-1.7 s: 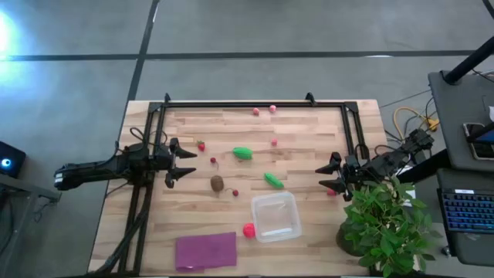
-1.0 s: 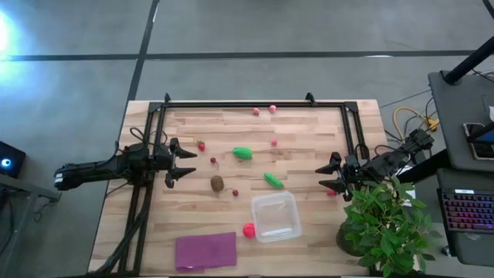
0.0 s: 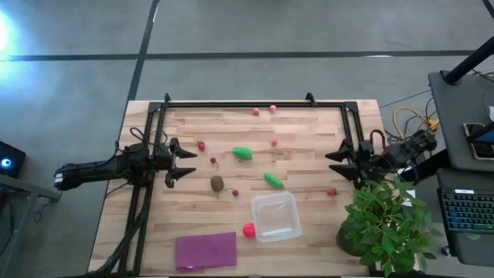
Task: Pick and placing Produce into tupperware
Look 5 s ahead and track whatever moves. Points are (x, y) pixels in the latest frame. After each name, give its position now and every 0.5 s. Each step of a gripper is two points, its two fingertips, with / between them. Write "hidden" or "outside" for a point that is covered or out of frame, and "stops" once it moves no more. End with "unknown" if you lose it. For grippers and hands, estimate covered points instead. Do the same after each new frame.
robot's right gripper: (329, 166)/(325, 156) (336, 129)/(339, 125) (338, 133)/(337, 130) (323, 144)/(322, 137) (327, 109)/(335, 102) (313, 138)/(321, 130) (320, 155)/(325, 146) (338, 176)/(339, 165) (331, 193)/(329, 182) (330, 201)/(329, 190) (333, 199)/(333, 187)

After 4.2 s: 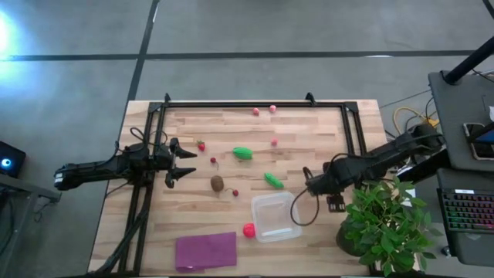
robot's right gripper: (331, 199)/(330, 187) (332, 201)/(331, 189) (331, 196)/(330, 184) (332, 196)/(332, 184) (332, 194)/(333, 186) (330, 196)/(331, 189) (306, 199)/(308, 192) (282, 206)/(282, 199) (282, 206)/(283, 199) (279, 206)/(280, 199) (274, 196)/(278, 184)

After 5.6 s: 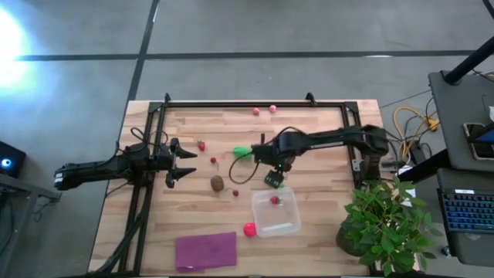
green pea pod: (274, 181) (274, 181) (274, 181) (274, 181) (274, 182) (276, 188) (278, 196) (282, 206) (281, 209) (282, 218) (282, 221)
robot's right gripper: (277, 177)/(282, 167) (274, 181)/(279, 171) (271, 184)/(277, 174) (270, 182)/(275, 175) (270, 181)/(274, 176) (258, 170)/(262, 165) (273, 202)/(275, 195) (277, 208)/(279, 202) (274, 206)/(278, 196) (267, 172)/(275, 162) (271, 147)/(279, 139)

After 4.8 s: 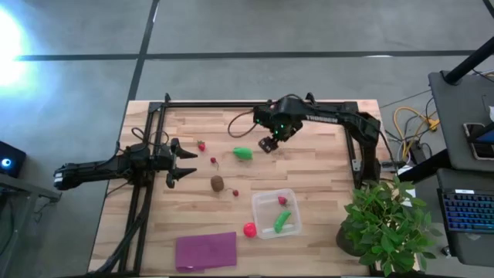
small pink fruit: (274, 142) (274, 142) (276, 140) (276, 140) (276, 139) hidden hidden hidden hidden (277, 208) (277, 209)
robot's right gripper: (273, 148)/(282, 141) (271, 147)/(279, 140) (271, 143)/(279, 137) (270, 143)/(277, 137) (270, 143)/(277, 138) (272, 143)/(276, 140) (270, 148)/(274, 145) (271, 189)/(272, 183) (268, 211)/(269, 204) (264, 198)/(269, 185) (279, 115)/(289, 110)

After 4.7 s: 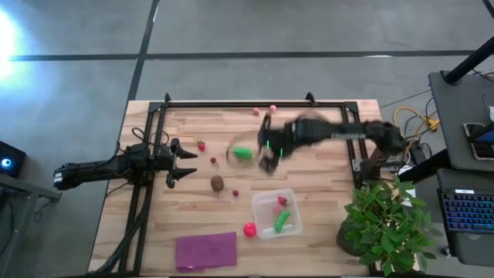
robot's right gripper: (265, 161)/(273, 150) (278, 109)/(288, 106) (268, 107)/(276, 105) (269, 109)/(278, 107) (270, 109)/(278, 107) (269, 111)/(277, 109) (271, 109)/(274, 108) (264, 105)/(268, 103) (259, 116)/(262, 113) (261, 160)/(264, 157) (273, 208)/(276, 204)

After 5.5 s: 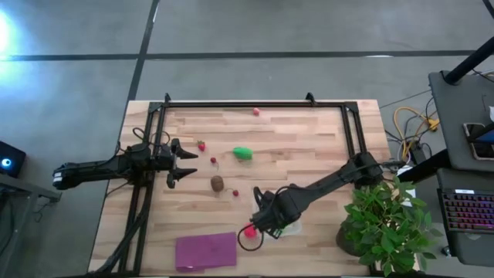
robot's right gripper: (280, 216)/(285, 208) (264, 220)/(274, 209) (259, 224)/(270, 214) (260, 225)/(271, 215) (261, 225)/(270, 213) (239, 195)/(247, 183) (240, 126)/(250, 121) (252, 108)/(262, 107) (250, 107)/(258, 107) (251, 110)/(258, 110) (247, 111)/(253, 111)

